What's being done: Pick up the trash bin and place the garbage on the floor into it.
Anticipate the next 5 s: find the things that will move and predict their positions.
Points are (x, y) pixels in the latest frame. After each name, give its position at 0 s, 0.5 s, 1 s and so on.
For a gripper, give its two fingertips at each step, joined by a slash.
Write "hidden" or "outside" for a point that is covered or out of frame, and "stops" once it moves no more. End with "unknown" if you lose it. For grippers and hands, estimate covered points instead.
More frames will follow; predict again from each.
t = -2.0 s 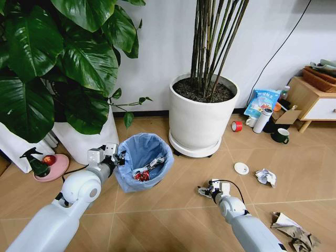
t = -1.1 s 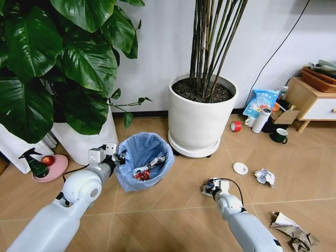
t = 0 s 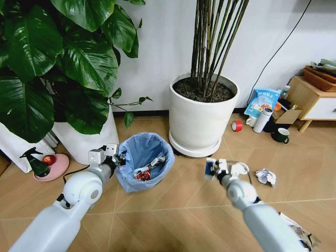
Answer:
blue and white carton: (210, 169) (185, 134) (155, 146) (148, 154) (140, 161) (139, 161) (140, 161) (141, 162) (143, 162) stops
crumpled white paper: (266, 177) hidden (266, 177) (266, 177) (266, 177) hidden (247, 178) (233, 179) (225, 180) (219, 180) (219, 180)
crumpled brown and white paper: (295, 233) (295, 233) hidden hidden hidden (289, 234) (275, 234) (253, 235) (243, 235) (237, 235) (236, 235)
white cup lid: (242, 169) hidden hidden hidden hidden (238, 169) (227, 169) (211, 169) (203, 170) (198, 170) (197, 170)
robot's left gripper: (126, 152)/(126, 152) (129, 155)/(129, 155) (132, 155)/(132, 155) (131, 154)/(131, 154) (124, 154)/(124, 154) (123, 154)/(123, 154) (124, 154)/(124, 154) (125, 154)/(125, 154) (126, 154)/(126, 154) stops
robot's right gripper: (209, 167)/(209, 167) (184, 130)/(184, 130) (153, 142)/(153, 142) (158, 141)/(148, 145) (190, 132)/(172, 139) (225, 143)/(207, 147) (241, 150)/(222, 153) (248, 154)/(229, 157) (249, 163)/(232, 164) (238, 173)/(225, 177) (229, 173)/(216, 176)

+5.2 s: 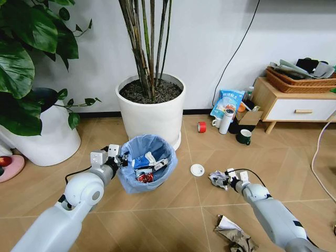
trash bin with blue liner: (147, 164) (148, 163) (149, 164) (151, 166) (155, 167) (157, 163) (158, 163) (155, 163) (151, 163) stops
blue and white carton: (143, 161) (144, 160) (146, 162) (147, 163) (152, 164) (155, 163) (155, 162) (151, 162) (146, 161) stops
crumpled white paper: (219, 180) (217, 178) (214, 156) (209, 132) (177, 127) (160, 145) (159, 157) (157, 165) stops
robot's left gripper: (128, 153)/(128, 153) (128, 153)/(129, 153) (129, 154)/(129, 154) (131, 156)/(131, 156) (137, 156)/(137, 156) (140, 153)/(140, 153) (140, 152)/(141, 152) (136, 152)/(136, 152) stops
robot's right gripper: (227, 174)/(214, 178) (221, 176)/(216, 178) (226, 172)/(226, 172) (222, 131)/(221, 131) (176, 127)/(176, 127) (161, 144)/(156, 147) (166, 140)/(153, 149) (194, 125)/(177, 133) (236, 132)/(218, 137) (252, 182)/(237, 192) (244, 224)/(231, 235)

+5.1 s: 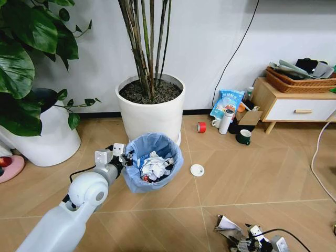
trash bin with blue liner: (153, 163) (153, 162) (153, 162) (153, 163) (154, 164) (159, 162) (163, 161) (164, 160) (165, 159) (162, 159) (159, 159)
blue and white carton: (148, 161) (148, 160) (148, 160) (148, 161) (149, 161) (153, 160) (156, 160) hidden hidden hidden hidden
crumpled white paper: (155, 166) (155, 165) (155, 165) (156, 166) (157, 167) (161, 166) (164, 165) (166, 165) (168, 165) (165, 166) (162, 166)
crumpled brown and white paper: (236, 235) (236, 234) (235, 233) (238, 197) (234, 165) (200, 148) (172, 135) (168, 141) (165, 148) (163, 148) (161, 148)
robot's left gripper: (133, 152)/(133, 152) (133, 152)/(133, 152) (133, 151)/(133, 151) (134, 151)/(134, 151) (134, 153)/(134, 153) (136, 154)/(136, 154) (145, 149)/(145, 149) (146, 149)/(146, 149) (147, 148)/(147, 148) (143, 150)/(143, 150) (138, 149)/(138, 149)
robot's right gripper: (244, 225)/(231, 236) (242, 227)/(229, 235) (238, 229)/(230, 234) (237, 218)/(236, 219) (239, 154)/(238, 154) (203, 117)/(202, 117) (171, 128)/(170, 128) (173, 130)/(166, 134) (180, 128)/(164, 137) (205, 124)/(187, 129) (238, 138)/(220, 140)

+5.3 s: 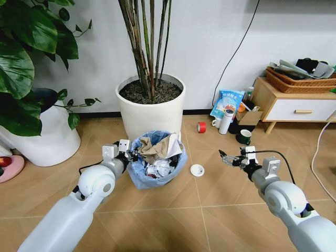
trash bin with blue liner: (156, 160) (155, 162) (156, 162) (158, 160) (160, 161) (160, 162) (160, 162) (160, 162) (160, 161) (161, 162) (163, 162)
crumpled white paper: (160, 166) (159, 169) (159, 169) (162, 167) (163, 169) (164, 170) (163, 170) (163, 170) (163, 169) (164, 170) (166, 170)
crumpled brown and white paper: (160, 148) (159, 150) (160, 150) (162, 148) (164, 150) (164, 151) (163, 151) (164, 151) (164, 150) (165, 151) (166, 152)
white cup lid: (197, 170) (198, 172) (198, 173) (198, 173) (198, 173) (198, 173) (198, 173) (199, 173) (200, 173) (202, 173) (201, 160)
robot's right gripper: (238, 149)/(220, 151) (233, 153)/(215, 156) (227, 155)/(210, 158) (227, 173)/(212, 174) (214, 175)/(201, 177) (208, 173)/(195, 174) (212, 173)/(198, 174) (211, 174)/(199, 174) (208, 174)/(203, 174) (205, 174)/(205, 174) (215, 164)/(215, 164)

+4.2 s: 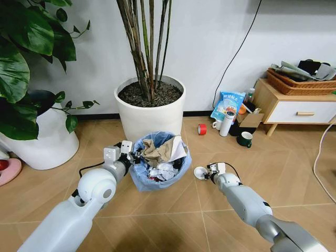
trash bin with blue liner: (160, 161) (162, 162) (163, 162) (165, 163) (168, 161) (169, 158) (166, 158) (159, 163) (152, 167) (144, 172) (143, 174)
crumpled white paper: (163, 169) (165, 170) (167, 170) (168, 170) (170, 168) (171, 165) (169, 165) (162, 169) (155, 174) (149, 178) (148, 182)
crumpled brown and white paper: (164, 150) (165, 152) (167, 152) (169, 152) (170, 150) (170, 148) (168, 147) (160, 151) (153, 155) (145, 159) (144, 162)
white cup lid: (201, 173) (203, 173) (200, 150) (196, 128) (182, 129) (168, 140) (166, 142) (158, 147) (150, 151) (142, 156) (141, 159)
robot's left gripper: (140, 150)/(140, 150) (142, 151)/(142, 151) (144, 154)/(144, 154) (144, 154)/(144, 154) (151, 149)/(151, 149) (152, 146)/(152, 146) (147, 147)/(147, 147) (130, 152)/(130, 152) (121, 158)/(122, 158) (123, 161)/(123, 161) (122, 164)/(122, 164)
robot's right gripper: (206, 174)/(204, 174) (208, 173)/(208, 173) (223, 152)/(223, 152) (216, 117)/(216, 117) (180, 126)/(180, 126) (178, 132)/(173, 135) (196, 120)/(181, 126) (248, 130)/(225, 135) (255, 138)/(231, 141) (254, 149)/(229, 152) (251, 151)/(226, 154)

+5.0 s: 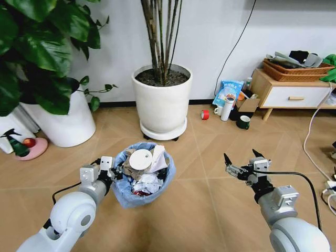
trash bin with blue liner: (143, 174) (142, 178) (142, 178) (142, 179) (142, 179) (142, 179) (139, 180) (129, 183) (123, 182) (122, 180) (122, 180)
crumpled white paper: (148, 182) (146, 185) (147, 186) (147, 186) (148, 186) (147, 186) (145, 186) (135, 186) (129, 183) (128, 180) (127, 180)
crumpled brown and white paper: (144, 162) (143, 165) (144, 165) (144, 166) (144, 166) (143, 166) (140, 167) (129, 169) (123, 168) stops
white cup lid: (141, 159) (139, 163) (139, 164) (139, 164) (140, 165) (138, 166) (135, 167) (125, 170) (119, 168) stops
robot's left gripper: (122, 164)/(122, 164) (121, 167)/(121, 167) (121, 168)/(121, 168) (121, 169)/(121, 169) (121, 169)/(121, 169) (118, 169)/(119, 169) (119, 171)/(119, 171) (108, 178)/(108, 178) (102, 179)/(102, 179) (102, 176)/(102, 176) (98, 177)/(109, 173)
robot's right gripper: (251, 151)/(226, 154) (249, 151)/(224, 155) (249, 151)/(225, 155) (252, 152)/(228, 156) (252, 153)/(228, 156) (251, 156)/(228, 158) (253, 155)/(229, 157) (253, 154)/(230, 156) (255, 154)/(232, 156) (257, 154)/(234, 156) (257, 150)/(234, 152)

